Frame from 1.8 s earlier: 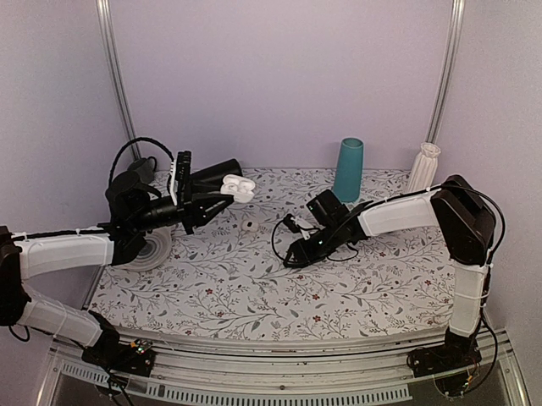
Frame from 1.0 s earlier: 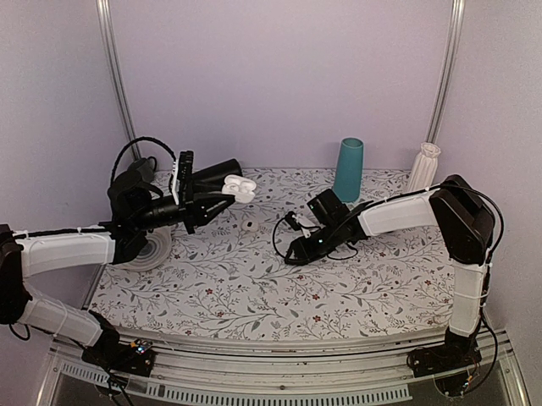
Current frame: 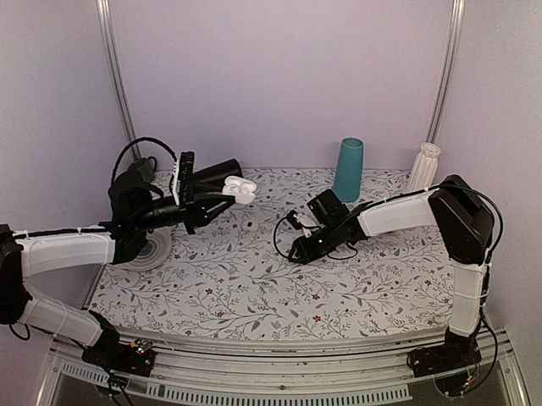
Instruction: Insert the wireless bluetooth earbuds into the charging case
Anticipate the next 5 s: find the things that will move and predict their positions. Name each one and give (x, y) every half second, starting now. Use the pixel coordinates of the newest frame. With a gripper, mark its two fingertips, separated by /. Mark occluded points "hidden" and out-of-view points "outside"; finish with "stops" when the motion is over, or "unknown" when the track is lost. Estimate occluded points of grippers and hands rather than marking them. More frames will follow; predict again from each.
white charging case: (240, 190) (239, 190) (239, 189) (239, 190) (239, 192) (242, 198) (247, 208) (252, 213) stops
white earbud: hidden hidden hidden hidden hidden (294, 216) (281, 208) (266, 214) (261, 217) stops
robot's left gripper: (232, 193)/(233, 198) (232, 193)/(233, 198) (232, 191)/(233, 196) (232, 191)/(233, 196) (231, 191)/(232, 196) (234, 200)/(235, 205) (240, 210)/(239, 215) (247, 215)/(245, 220) stops
robot's right gripper: (290, 259)/(297, 256) (293, 258)/(297, 256) (296, 256)/(299, 255) (298, 254)/(299, 254) (298, 231)/(299, 230) (296, 216)/(297, 215) (285, 206)/(285, 205) (266, 217)/(266, 216) stops

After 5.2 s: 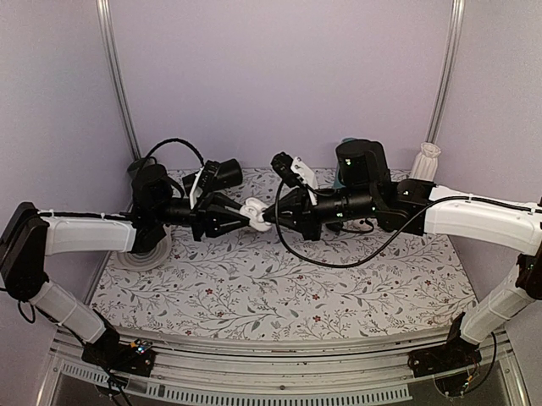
robot's right gripper: (266, 215)/(266, 213) (271, 211)/(272, 210) (271, 211)/(272, 210) (274, 213)/(274, 211) (273, 213)/(274, 211) (272, 213)/(272, 212) (270, 216)/(271, 214) (266, 216)/(266, 214) (265, 218)/(268, 211) (267, 214)/(272, 202) (277, 195)/(286, 184)

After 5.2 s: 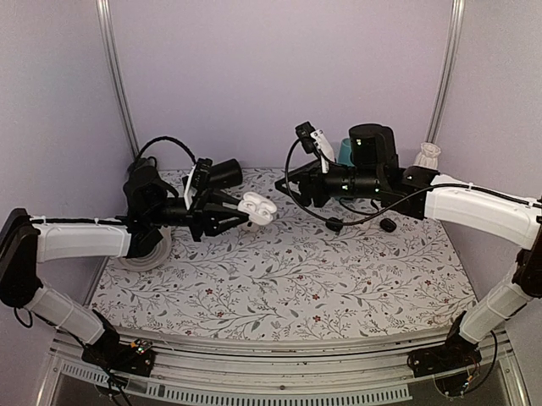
white charging case: (257, 209) (257, 211) (257, 212) (256, 210) (256, 206) (256, 203) (263, 196) (278, 213) (292, 231) stops
robot's left gripper: (250, 210)/(248, 216) (251, 211)/(249, 217) (252, 210)/(250, 216) (252, 207)/(251, 213) (252, 203)/(250, 209) (252, 202)/(250, 208) (245, 187)/(248, 210) (226, 180)/(236, 200) stops
robot's right gripper: (276, 186)/(287, 178) (265, 205)/(272, 195) (268, 206)/(275, 195) (268, 218)/(271, 206) (263, 214)/(264, 208) (263, 213)/(264, 208) (268, 203)/(270, 200) (283, 217)/(287, 217) (288, 234)/(293, 235) (290, 230)/(295, 231) (289, 228)/(296, 230)

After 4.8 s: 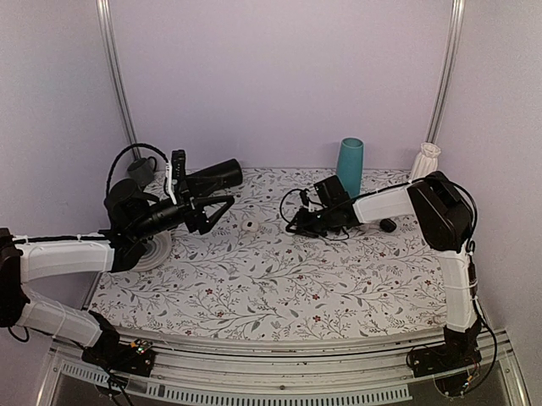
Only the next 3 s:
robot's left gripper: (222, 180)/(232, 199) (222, 180)/(232, 199) (222, 180)/(232, 199) (208, 182)/(225, 191) (163, 196)/(190, 196) (135, 201)/(163, 198) (119, 225)/(148, 223)
robot's right gripper: (289, 228)/(294, 230) (289, 229)/(298, 232) (288, 223)/(307, 227) (320, 211)/(345, 213) (393, 204)/(420, 208) (422, 215)/(448, 221) (418, 207)/(446, 211)

